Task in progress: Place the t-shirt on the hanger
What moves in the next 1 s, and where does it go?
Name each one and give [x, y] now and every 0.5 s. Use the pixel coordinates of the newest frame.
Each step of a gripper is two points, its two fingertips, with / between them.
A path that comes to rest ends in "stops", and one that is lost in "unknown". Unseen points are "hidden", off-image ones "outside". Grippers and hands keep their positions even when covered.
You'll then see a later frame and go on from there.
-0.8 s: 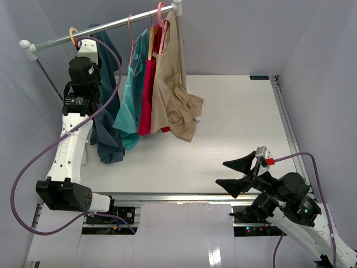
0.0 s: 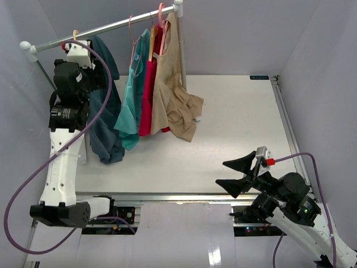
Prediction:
robot's left gripper: [75, 72]/[98, 72] [94, 61]/[117, 65] [179, 113]/[193, 124]
robot's right gripper: [216, 179]/[223, 163] [212, 175]/[220, 159] [212, 154]/[227, 148]

